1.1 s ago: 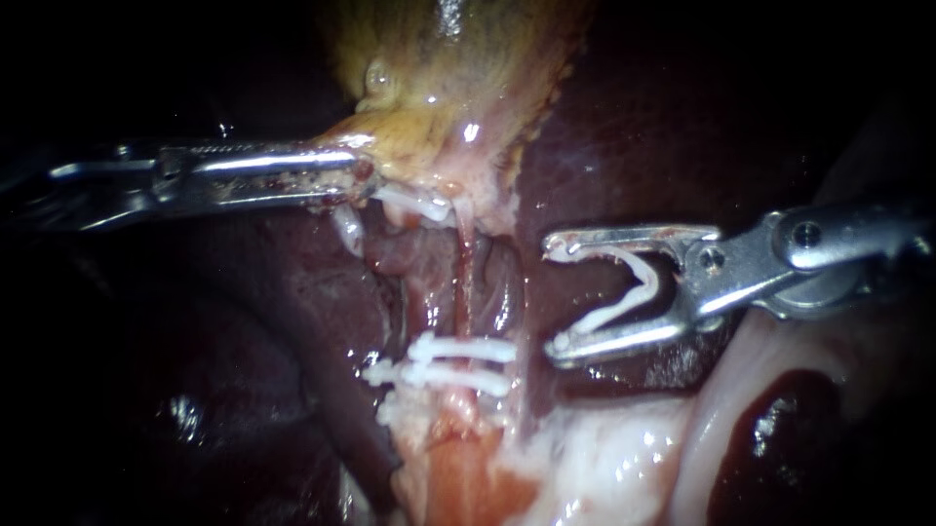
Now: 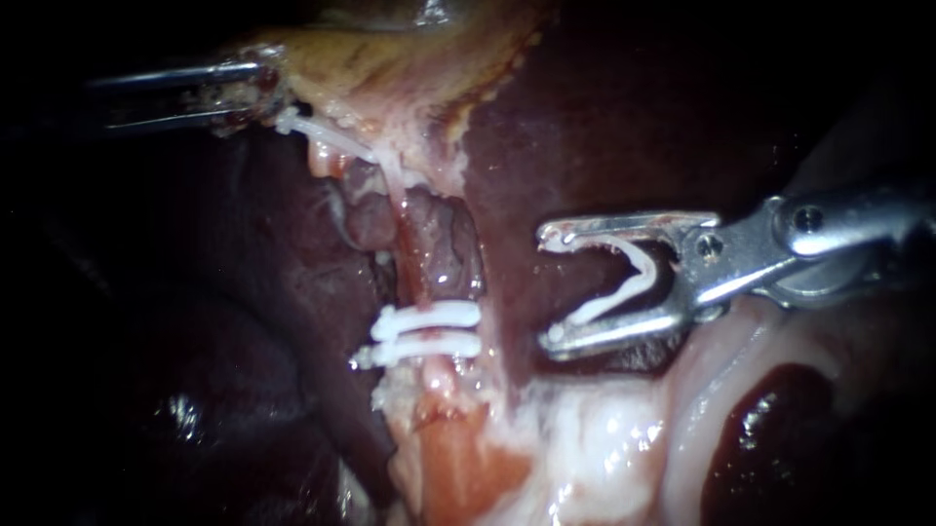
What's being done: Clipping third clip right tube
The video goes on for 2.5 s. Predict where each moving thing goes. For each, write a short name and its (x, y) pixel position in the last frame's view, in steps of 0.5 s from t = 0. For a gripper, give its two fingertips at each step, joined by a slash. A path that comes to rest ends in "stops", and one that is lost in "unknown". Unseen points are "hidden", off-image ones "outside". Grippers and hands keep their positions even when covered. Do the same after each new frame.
white surgical clip: (605, 282) (514, 264) (444, 243) (400, 224) stops
right gripper: (540, 234)/(543, 342) (460, 224)/(446, 317) (391, 208)/(372, 292) (338, 193)/(321, 272) (325, 203)/(313, 262) (322, 219)/(317, 243)

